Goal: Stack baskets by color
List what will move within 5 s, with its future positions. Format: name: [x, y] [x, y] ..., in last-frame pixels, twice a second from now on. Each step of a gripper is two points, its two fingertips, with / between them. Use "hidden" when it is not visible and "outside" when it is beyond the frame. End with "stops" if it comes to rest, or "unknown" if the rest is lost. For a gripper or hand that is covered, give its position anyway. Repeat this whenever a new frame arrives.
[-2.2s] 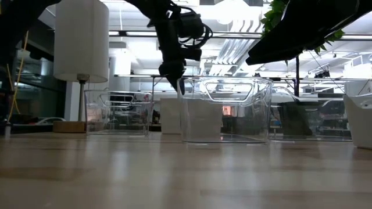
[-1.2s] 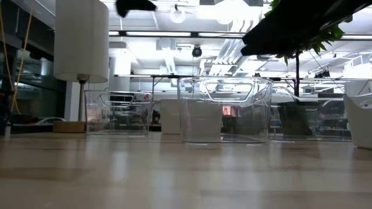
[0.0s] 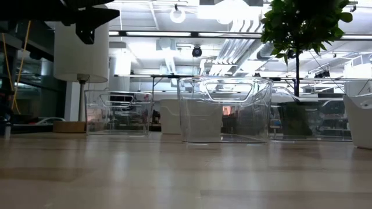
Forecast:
clear plastic bin: [224, 110] [224, 110] [224, 110] [224, 110] [223, 110] [215, 110] [210, 110] stops
white plastic basket: [370, 121] [370, 121] [362, 117] [353, 112] [332, 69] [265, 22] [217, 12] [206, 38] [195, 65] [193, 80] [196, 88]
robot's right gripper: [298, 8]/[295, 28] outside outside outside [344, 55]/[344, 55] outside [196, 1]/[196, 1] [206, 45]/[206, 45] [193, 74]/[193, 74] [190, 89]/[190, 89] [190, 91]/[190, 91]

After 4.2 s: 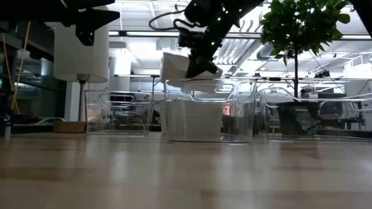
white plastic basket: [191, 117] [193, 117] [195, 117] [197, 117] [198, 117] [198, 117] [198, 117] [198, 117] [188, 117] [186, 117] [184, 117]
white plastic basket: [191, 75] [194, 83] [197, 91] [199, 99] [200, 105] [200, 105] [200, 105] [199, 105] [188, 107] [186, 108] [183, 108]
robot's right gripper: [186, 80]/[186, 80] [191, 91]/[191, 91] [191, 92]/[191, 92] [196, 94]/[196, 94] [195, 83]/[195, 82] [208, 63]/[208, 63] [234, 80]/[234, 80] [227, 88]/[227, 88] [219, 93]/[219, 93] [215, 90]/[215, 90] [214, 82]/[214, 82]

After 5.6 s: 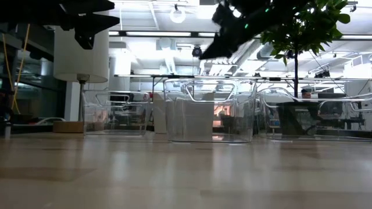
clear plastic bin: [116, 113] [116, 113] [115, 113] [113, 112] [108, 111] [93, 109] [84, 107] [76, 106] stops
robot's left gripper: [119, 19]/[114, 7] [119, 22]/[115, 10] [111, 66]/[115, 62] [118, 93]/[118, 93] [118, 101]/[118, 101] [92, 89]/[92, 89] [66, 80]/[66, 80] [115, 11]/[115, 11] [113, 1]/[113, 1] outside outside
robot's right gripper: [199, 59]/[199, 59] [224, 33]/[224, 33] [225, 28]/[225, 28] [225, 29]/[225, 29] [227, 35]/[227, 35] [227, 36]/[227, 36] [226, 31]/[226, 31] [232, 52]/[232, 52] [235, 80]/[240, 82] [235, 99]/[246, 101] [230, 104]/[242, 106]

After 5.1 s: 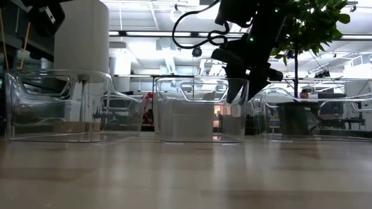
clear plastic bin: [202, 110] [206, 110] [208, 105] [208, 94] [208, 82] [209, 103] [205, 103] [208, 103] [210, 103] [208, 69] [191, 40]
robot's right gripper: [231, 104]/[242, 106] [232, 104]/[234, 105] [226, 90]/[226, 90] [227, 57]/[227, 57] [221, 50]/[221, 50] [232, 85]/[233, 85] [230, 101]/[230, 101] [226, 105]/[237, 109] [234, 121]/[241, 123] [245, 85]/[245, 85] [206, 49]/[206, 49]

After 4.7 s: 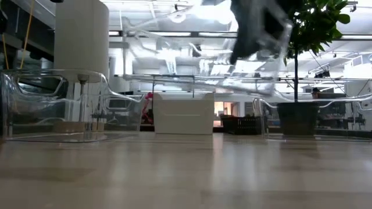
clear plastic bin: [71, 106] [71, 106] [71, 106] [71, 106] [71, 106] [79, 106] [117, 104] [173, 105] [185, 105] [188, 105] [193, 105]
clear plastic bin: [206, 46] [180, 36] [196, 28] [198, 29] [200, 31] [201, 30] [204, 23] [201, 22] [193, 39] [191, 52] [195, 61]
robot's left gripper: outside outside [78, 25]/[78, 25] [44, 78]/[44, 78] [55, 94]/[55, 94] [47, 111]/[47, 111] [74, 114]/[74, 114] [131, 83]/[131, 83] [111, 13]/[111, 13] outside outside
robot's right gripper: [232, 62]/[232, 62] [203, 52]/[203, 52] [220, 40]/[220, 40] [222, 42]/[222, 42] [223, 43]/[223, 43] [223, 43]/[223, 43] [227, 30]/[227, 30] [226, 33]/[226, 33] [217, 48]/[217, 48] [217, 67]/[217, 67] [222, 73]/[222, 73]

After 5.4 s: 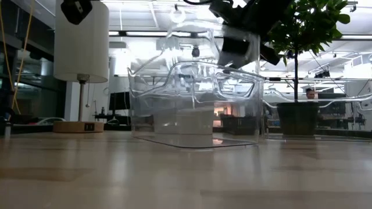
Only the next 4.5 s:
clear plastic bin: [196, 106] [196, 106] [196, 106] [196, 106] [196, 106] [196, 106] [196, 106] [196, 106] [196, 106] [210, 104]
clear plastic bin: [195, 73] [197, 89] [197, 89] [197, 89] [197, 89] [197, 89] [197, 89] [197, 89] [197, 89] [211, 85]
clear plastic bin: [321, 116] [321, 116] [321, 116] [321, 116] [321, 116] [321, 109] [306, 65] [255, 21] [226, 23] [223, 35]
robot's left gripper: outside outside outside [105, 1]/[105, 1] [105, 1]/[105, 1] [104, 1]/[104, 1] outside [103, 1]/[103, 1] [106, 3]/[106, 3] [105, 8]/[105, 8]
robot's right gripper: [218, 70]/[223, 73] [229, 42]/[235, 50] [305, 91]/[303, 86] [325, 122]/[319, 114] [330, 128]/[327, 125] [333, 116]/[333, 116] [315, 61]/[315, 61] outside outside [190, 31]/[190, 31]

